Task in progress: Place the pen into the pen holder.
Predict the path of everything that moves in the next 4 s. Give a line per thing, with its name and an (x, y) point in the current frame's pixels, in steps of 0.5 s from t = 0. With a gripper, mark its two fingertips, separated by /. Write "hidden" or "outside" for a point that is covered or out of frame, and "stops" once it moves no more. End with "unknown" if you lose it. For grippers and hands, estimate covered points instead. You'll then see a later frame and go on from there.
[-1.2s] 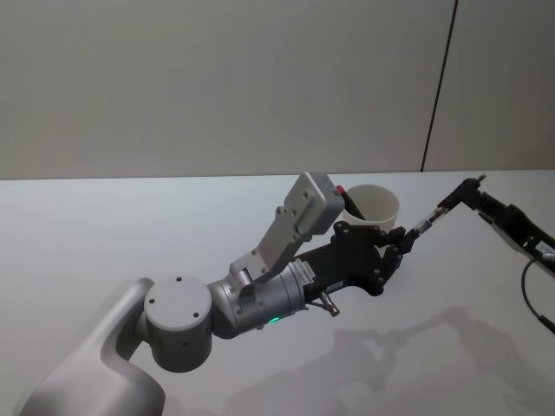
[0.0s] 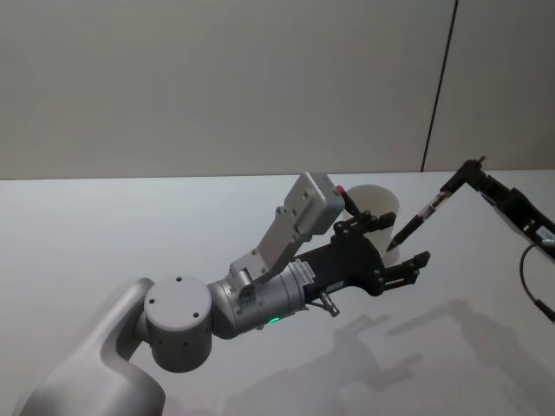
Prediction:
black pen with clear barrel: (435, 204) (445, 182) (450, 144) (442, 121) (421, 135) (401, 157) (389, 173) (379, 211) (376, 209)
robot's right gripper: (470, 173)/(472, 176) (475, 151)/(478, 152) (476, 117)/(480, 116) (463, 95)/(466, 93) (439, 108)/(442, 106) (413, 132)/(417, 129) (399, 149)/(403, 146) (389, 161)/(401, 151) (385, 167)/(410, 147)

